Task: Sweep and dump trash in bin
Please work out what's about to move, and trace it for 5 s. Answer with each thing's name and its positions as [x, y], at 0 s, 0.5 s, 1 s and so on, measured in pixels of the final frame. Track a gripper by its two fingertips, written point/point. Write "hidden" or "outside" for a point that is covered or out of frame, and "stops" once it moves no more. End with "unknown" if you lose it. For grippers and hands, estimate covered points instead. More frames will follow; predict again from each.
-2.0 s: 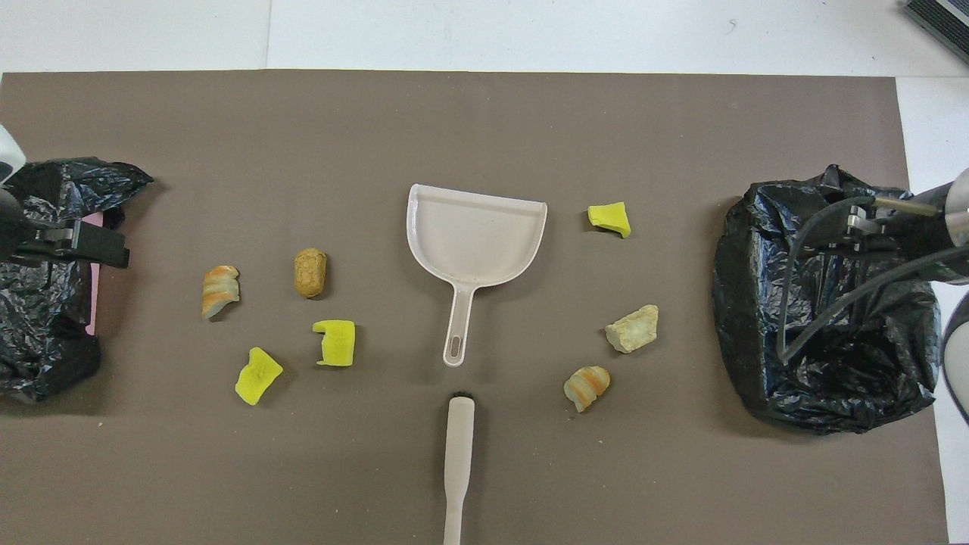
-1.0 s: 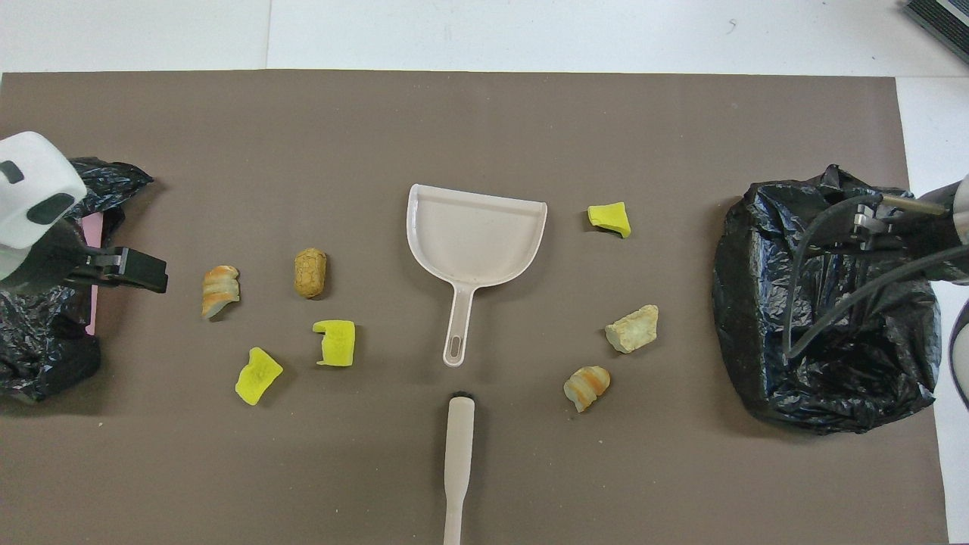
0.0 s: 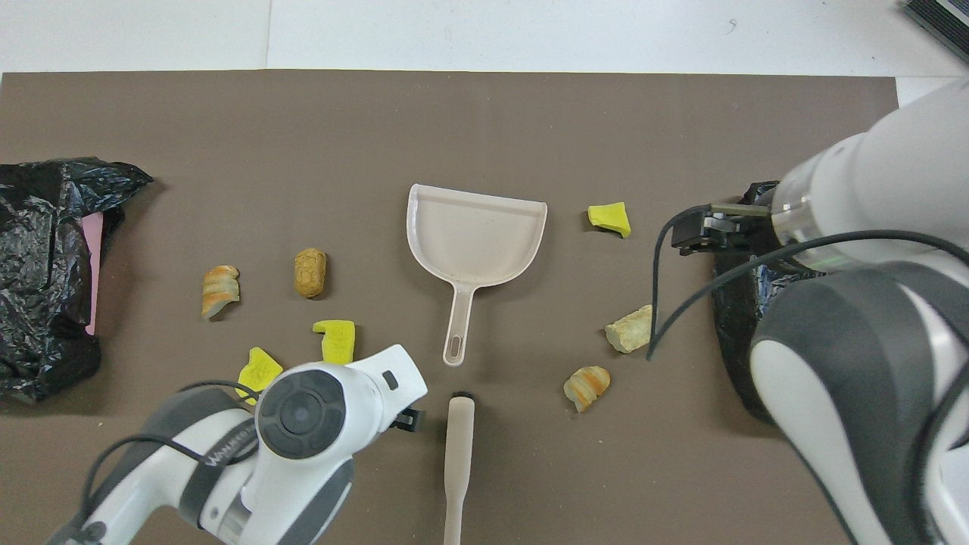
beige dustpan: [474, 250] [474, 250] [474, 250] [474, 250] [474, 250] [473, 248] [468, 240] [463, 223] [456, 245] [478, 288] [484, 319]
beige hand brush: [457, 478] [457, 478] [457, 478] hidden [443, 463] [397, 425] [323, 406] [215, 387] [146, 369] [193, 345] [253, 324]
orange-striped bread piece: [221, 291] [221, 291] [221, 291] [221, 291] [221, 291] [221, 291] [221, 291] [221, 291] [221, 291] [235, 285] [290, 274]
brown nugget: [310, 272] [310, 272] [310, 272] [310, 272] [310, 272] [310, 272] [310, 272] [310, 272] [310, 272] [310, 272] [331, 268]
robot's left gripper: [405, 412]/[347, 398] [487, 509]/[431, 490] [479, 539]/[425, 520] [468, 533]/[441, 523] [453, 517]/[437, 512] [408, 463]/[391, 462] [341, 442]/[323, 446] [236, 419]/[218, 427] [157, 406]/[138, 411] [198, 380]/[181, 383] [261, 357]/[244, 357]
robot's right gripper: [762, 257]/[682, 246] [584, 311]/[511, 302] [510, 322]/[447, 315] [491, 339]/[435, 335] [484, 338]/[436, 333] [472, 340]/[445, 335] [466, 336]/[446, 333] [509, 322]/[487, 327] [564, 297]/[551, 315] [590, 279]/[589, 299] [587, 297]/[589, 317]

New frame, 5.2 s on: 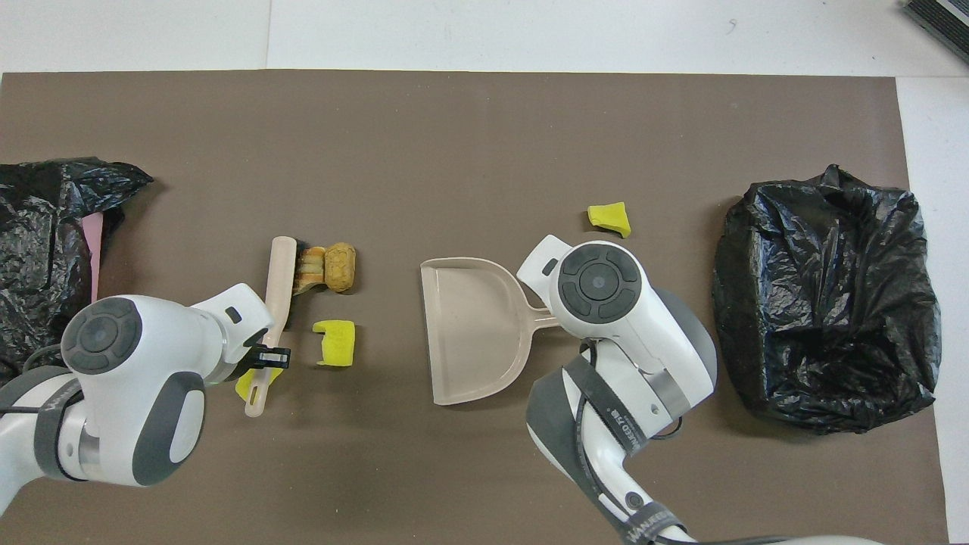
beige dustpan: [484, 329] [487, 331] [487, 332] [486, 333] [486, 333] [486, 334] [484, 335] [484, 335] [484, 334] [486, 327] [514, 301]
beige hand brush: [274, 318] [345, 338] [376, 358] [369, 379] [278, 409] [230, 432] [282, 429] [362, 413] [424, 386] [434, 369] [413, 386]
orange-striped bread piece: [310, 269] [380, 291] [433, 315] [469, 333] [469, 333] [469, 334] [468, 335] [468, 335] [473, 335] [480, 330] [503, 304]
brown nugget: [339, 266] [401, 278] [462, 302] [507, 322] [507, 322] [507, 322] [506, 322] [506, 322] [506, 322] [509, 318] [535, 293]
yellow sponge scrap: [257, 375] hidden hidden hidden hidden [258, 374] [299, 361] [378, 344] [444, 315] [459, 291] [480, 262]
notched yellow sponge scrap: [336, 342] [378, 370] [397, 388] [407, 400] [404, 400] [404, 400] [404, 400] [420, 397] [453, 386] [473, 373] [494, 348]
robot's left gripper: [276, 355]/[260, 354] [339, 373]/[323, 370] [409, 409]/[394, 404] [380, 420]/[363, 420] [292, 438]/[274, 446] [256, 460]/[239, 473] [298, 460]/[280, 468] [384, 457]/[367, 462] [457, 404]/[441, 407] [449, 405]/[433, 408] [401, 415]/[383, 418]

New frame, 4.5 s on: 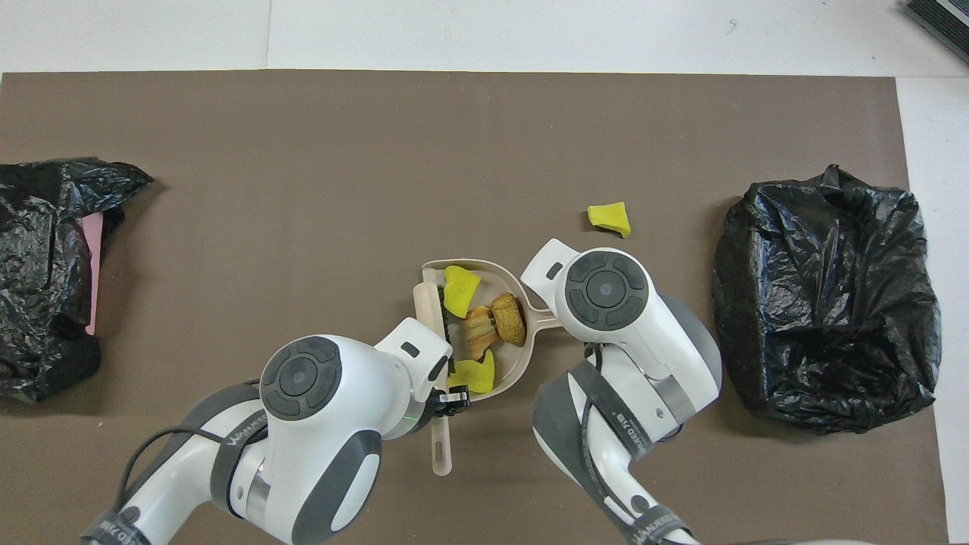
beige dustpan: [486, 327] [514, 300] [579, 282] [698, 277] [814, 281] [848, 276] [860, 279] [871, 281] [881, 276] [897, 256] [904, 233]
beige hand brush: [433, 369] [412, 386] [410, 409] [433, 436] stops
orange-striped bread piece: [480, 330] [504, 304] [565, 286] [681, 282] [790, 287] [829, 283] [829, 281] [823, 278] [803, 271] [797, 269] [786, 264]
brown nugget: [509, 318] [535, 292] [599, 274] [718, 269] [829, 279] [873, 287] [870, 283] [861, 274] [843, 258] [831, 249] [799, 239]
yellow sponge scrap: [459, 291] [481, 261] [539, 240] [653, 232] [767, 237] [823, 230] [828, 234] [827, 237] [809, 229] [808, 224] [804, 221]
notched yellow sponge scrap: [472, 372] [494, 348] [554, 332] [672, 331] [778, 335] [804, 320] [804, 318] [801, 314] [793, 310] [795, 307] [795, 297]
robot's left gripper: [447, 405]/[431, 408] [400, 415]/[383, 418] [433, 453]/[416, 455] [447, 468]/[421, 472] [427, 382]/[370, 399] [344, 304]/[284, 319] [231, 263]/[164, 271] [138, 250]/[59, 249] [121, 257]/[39, 250] [121, 261]/[36, 251] [91, 260]/[3, 254]
robot's right gripper: [587, 302]/[589, 321] [599, 289]/[601, 309] [692, 255]/[693, 277] [827, 252]/[829, 275] [953, 269]/[954, 293] outside outside outside outside outside outside

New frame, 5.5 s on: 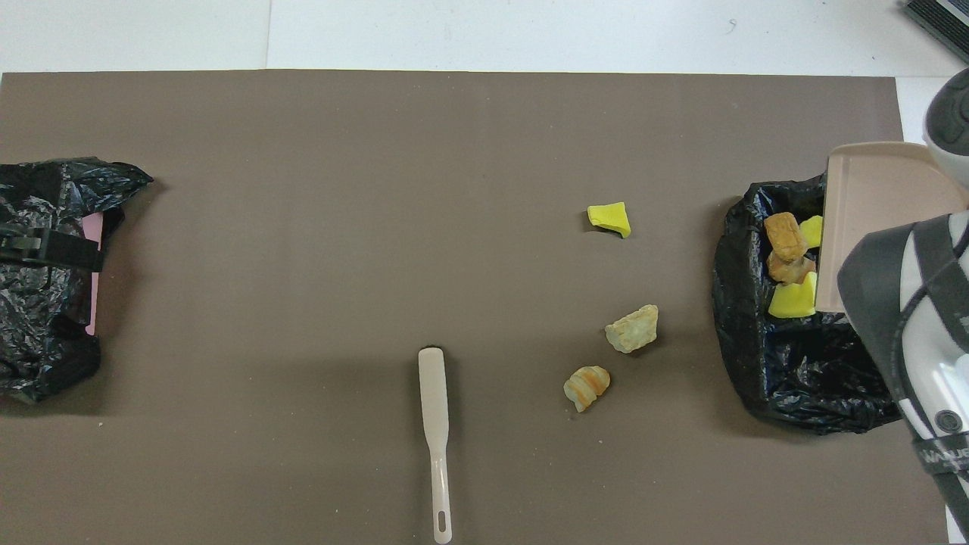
beige dustpan: [908, 229] [873, 216] [761, 209] [650, 171] [551, 134] [491, 136] [451, 167] [410, 199] [410, 213] [415, 226] [415, 226]
yellow sponge scrap: [804, 233] hidden [827, 235] stops
notched yellow sponge scrap: [793, 298] [804, 305] hidden hidden hidden [815, 309] stops
robot's right gripper: outside outside [934, 201]/[929, 229] [797, 227]/[783, 248] [645, 217]/[625, 233] [544, 248]/[522, 254] [458, 271]/[438, 273] [426, 292]/[406, 293] [426, 303]/[407, 304] [438, 304]/[406, 306] [461, 301]/[407, 303]

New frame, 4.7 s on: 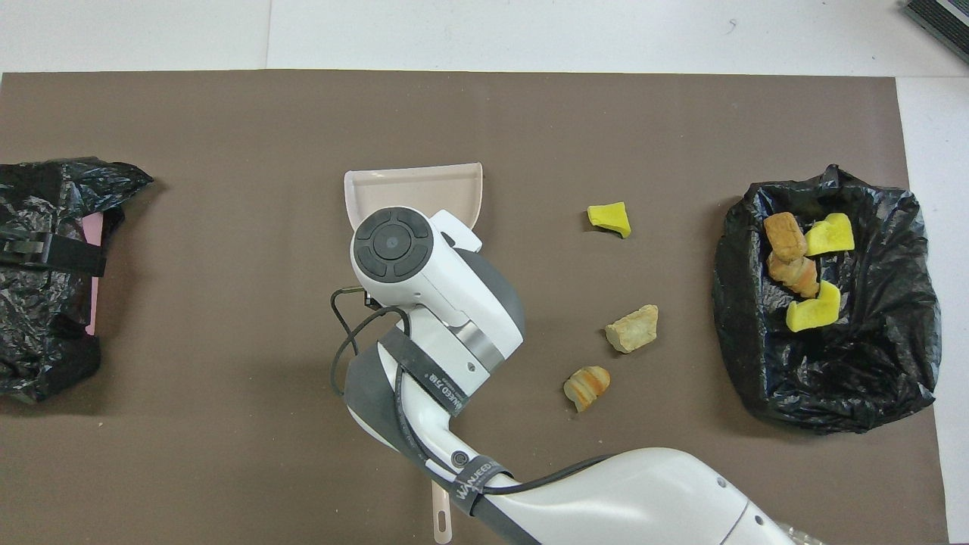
beige dustpan: [415, 226] [415, 226] [415, 226] [415, 226] [415, 226] [415, 226] [422, 224] [413, 213] [401, 248] [413, 285] [446, 343]
beige hand brush: [436, 436] hidden [436, 436] [436, 436] [437, 436] [440, 436] [453, 433] [531, 416] [629, 383] [669, 383] [680, 389]
robot's left gripper: [93, 264]/[6, 258] [123, 242]/[40, 234] [231, 229]/[156, 219] [366, 231]/[303, 224] [439, 278]/[384, 270] [440, 289]/[389, 282] [423, 285]/[404, 282] [398, 272]/[378, 268] [338, 303]/[323, 289] [323, 317]/[316, 297] [367, 368]/[364, 347]
robot's right gripper: [446, 302]/[403, 304] [470, 331]/[410, 334] [476, 437]/[411, 442] [467, 488]/[406, 494] [474, 491]/[417, 497] [455, 491]/[434, 492] [452, 492]/[435, 492] [530, 478]/[512, 475] [623, 440]/[606, 435] [671, 437]/[654, 433] [687, 449]/[670, 446]

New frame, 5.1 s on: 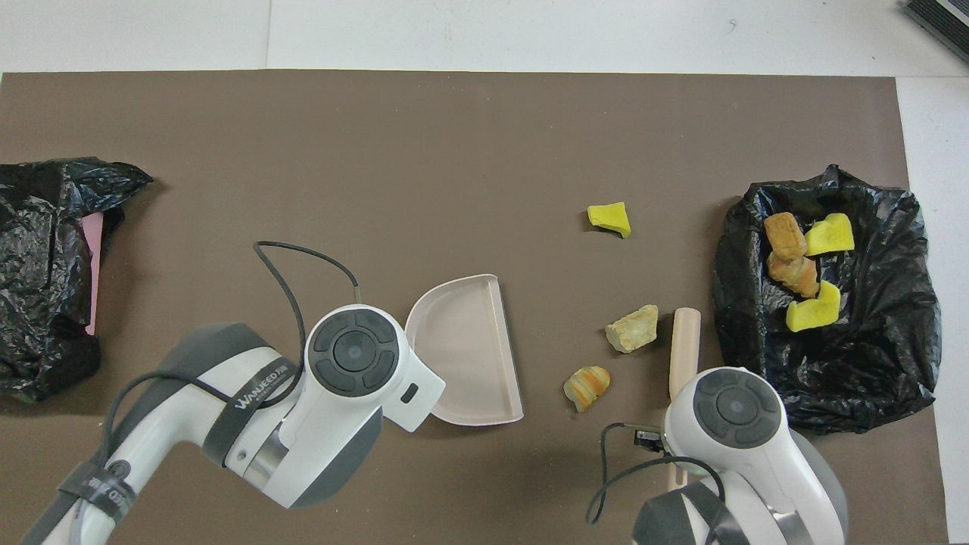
beige dustpan: [453, 354] [476, 378] [477, 378] [465, 364] [453, 338] [450, 324] [454, 324] [459, 328] [460, 331] [458, 330] [441, 318]
beige hand brush: [681, 391] [656, 404] [579, 408] [530, 406] [538, 360] [594, 274] [643, 221] [621, 244] [550, 304] [528, 336] [530, 355]
small yellow sponge scrap: [609, 218] [609, 218] [609, 218] [609, 218] [609, 218] [609, 218] [609, 218] [579, 241] [514, 292] [495, 319] [512, 336]
pale bread chunk: [633, 329] [627, 329] [547, 330] [491, 319] [470, 298] [462, 284] [459, 283] [461, 287] [459, 290] [460, 292] [449, 280]
orange-striped bread piece: [586, 388] [586, 388] [552, 388] [512, 377] [488, 356] [484, 342] [486, 339] [491, 341] [489, 343] [485, 349] [468, 340]
robot's left gripper: [374, 375]/[372, 354] [402, 402]/[399, 382] [406, 404]/[402, 383] [401, 388]/[398, 368] [381, 356]/[379, 336] [377, 346]/[374, 326] [381, 348]/[376, 329] [389, 361]/[383, 342] [388, 364]/[382, 345] [388, 363]/[382, 344] [369, 340]/[366, 321]
robot's right gripper: [687, 451]/[670, 448] [658, 461]/[641, 458] [576, 472]/[560, 471] [531, 468]/[514, 468] [550, 436]/[532, 437] [630, 316]/[613, 318] [666, 253]/[650, 257] [655, 272]/[640, 276] [582, 344]/[567, 350] [561, 382]/[546, 387] [574, 405]/[557, 410]

